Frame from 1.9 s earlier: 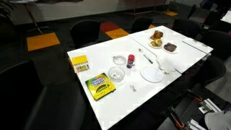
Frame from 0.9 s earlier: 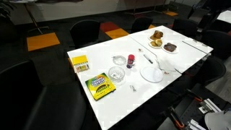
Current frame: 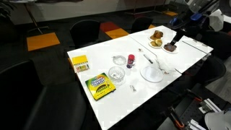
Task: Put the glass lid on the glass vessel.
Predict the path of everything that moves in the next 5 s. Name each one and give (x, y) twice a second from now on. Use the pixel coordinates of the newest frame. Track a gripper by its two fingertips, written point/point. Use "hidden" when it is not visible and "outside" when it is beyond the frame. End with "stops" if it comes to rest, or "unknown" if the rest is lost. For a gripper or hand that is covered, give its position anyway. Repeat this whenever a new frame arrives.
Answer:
gripper: (177, 36)/(172, 44) (169, 32)/(165, 38) (166, 33)/(162, 38) (160, 33)/(156, 37) (148, 31)/(142, 34) (139, 31)/(133, 33) (131, 37)/(125, 40) (127, 44)/(121, 48) (126, 43)/(121, 47) (125, 48)/(120, 52) (124, 52)/(119, 56)

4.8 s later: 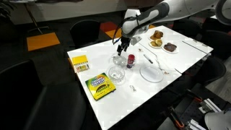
clear glass lid: (119, 60) (119, 60) (119, 60) (119, 60) (118, 60) (115, 60) (111, 60) (109, 60) (110, 60) (112, 63) (115, 70)
gripper: (125, 51)/(120, 55) (123, 53)/(118, 57) (122, 55)/(117, 58) (120, 57)/(118, 58) (119, 56)/(118, 57) (117, 55)/(116, 56) (112, 54)/(111, 55) (106, 57)/(106, 58) (109, 53)/(108, 54) (111, 59)/(110, 61) (114, 66)/(114, 67)

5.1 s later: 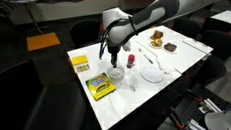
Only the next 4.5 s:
clear glass lid: (115, 71) (118, 69) (117, 70) (116, 71) (115, 73) (119, 73) (121, 72) (120, 72) (118, 71) (117, 72)
gripper: (115, 66)/(115, 67) (117, 65)/(117, 66) (116, 65)/(116, 67) (115, 66)/(115, 67) (115, 68)/(115, 69) (119, 67)/(119, 69) (121, 66)/(121, 68) (120, 66)/(120, 68) (118, 66)/(118, 67) (116, 67)/(116, 69)

